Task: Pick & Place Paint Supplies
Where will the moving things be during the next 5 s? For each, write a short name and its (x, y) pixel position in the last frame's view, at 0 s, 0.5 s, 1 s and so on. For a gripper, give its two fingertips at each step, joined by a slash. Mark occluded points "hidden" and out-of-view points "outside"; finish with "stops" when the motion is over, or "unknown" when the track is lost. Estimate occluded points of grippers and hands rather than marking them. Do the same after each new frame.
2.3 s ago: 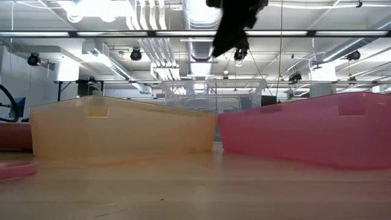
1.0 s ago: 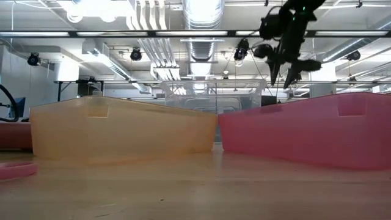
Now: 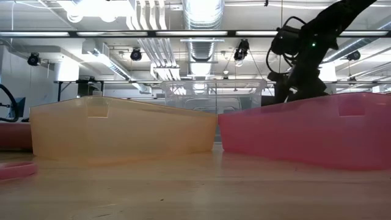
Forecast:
robot's right gripper: (277, 111)/(284, 116) (280, 122)/(287, 127) (283, 136)/(291, 140) (283, 142)/(292, 146) (284, 143)/(291, 147) (290, 147)/(294, 149) (292, 146)/(292, 146) (289, 144)/(289, 144) (282, 131)/(282, 131) (273, 106)/(273, 106) (278, 92)/(278, 92)

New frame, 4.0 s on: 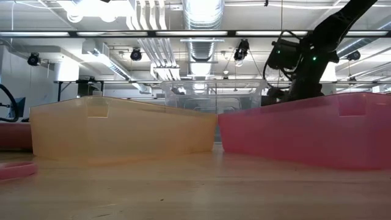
robot's right gripper: (282, 131)/(282, 131) (273, 106)/(273, 106) (278, 92)/(278, 92) (285, 103)/(285, 103) (277, 109)/(277, 109) (270, 10)/(270, 10) (298, 9)/(298, 9) (302, 16)/(292, 17) (290, 76)/(279, 74) (294, 104)/(284, 102) (284, 126)/(275, 121)

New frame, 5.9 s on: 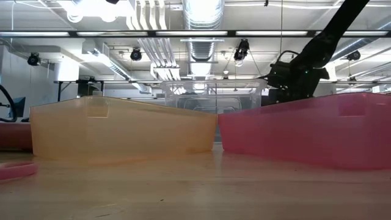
robot's right gripper: (283, 142)/(273, 139) (284, 145)/(275, 143) (289, 146)/(281, 144) (299, 147)/(292, 147) (311, 146)/(303, 147) (312, 151)/(311, 151) (322, 149)/(322, 149) (337, 132)/(337, 132) (346, 115)/(346, 115) (320, 75)/(320, 75) (293, 42)/(293, 42)

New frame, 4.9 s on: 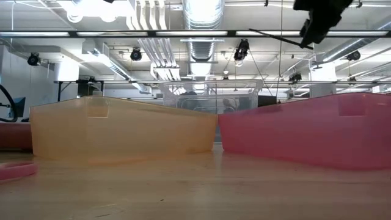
thin paintbrush: (282, 39) hidden (203, 2) (190, 23) (170, 57) (160, 69) (160, 70) hidden hidden hidden hidden
robot's right gripper: (301, 46)/(301, 46) (276, 14)/(276, 14) outside (205, 6)/(205, 6) (176, 48)/(176, 48) (163, 61)/(163, 61) (158, 58)/(158, 58) (159, 58)/(159, 59) (158, 53)/(163, 62) (154, 14)/(162, 36) outside

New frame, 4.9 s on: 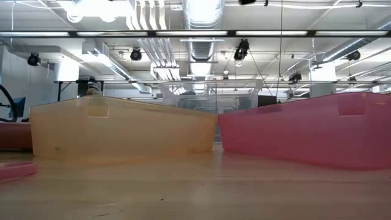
clear plastic bin: (211, 110) (211, 110) (211, 110) (211, 110) (211, 110) (211, 110) (211, 110) (217, 110) stops
robot's left gripper: outside (155, 24)/(159, 16) (167, 36)/(170, 29) (176, 71)/(180, 65) (164, 98)/(169, 94) (155, 108)/(161, 105) (150, 117)/(157, 115) (149, 129)/(155, 127) (150, 131)/(156, 130) (149, 131)/(155, 131) (148, 136)/(153, 136)

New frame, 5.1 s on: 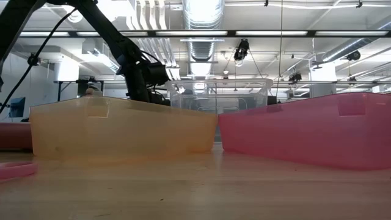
thin paintbrush: hidden hidden hidden hidden hidden hidden (114, 90) (121, 101) hidden hidden hidden
robot's left gripper: (148, 136)/(153, 136) (144, 146)/(149, 146) (143, 147)/(143, 147) (143, 136)/(143, 136) (147, 120)/(147, 120) (131, 100)/(131, 100) (134, 82)/(134, 82) (134, 105)/(135, 104) (148, 92)/(157, 83) (162, 28)/(166, 14) (137, 60)/(144, 53)
robot's right gripper: outside outside outside outside outside outside outside outside outside (273, 8)/(281, 19) (273, 40)/(281, 47)

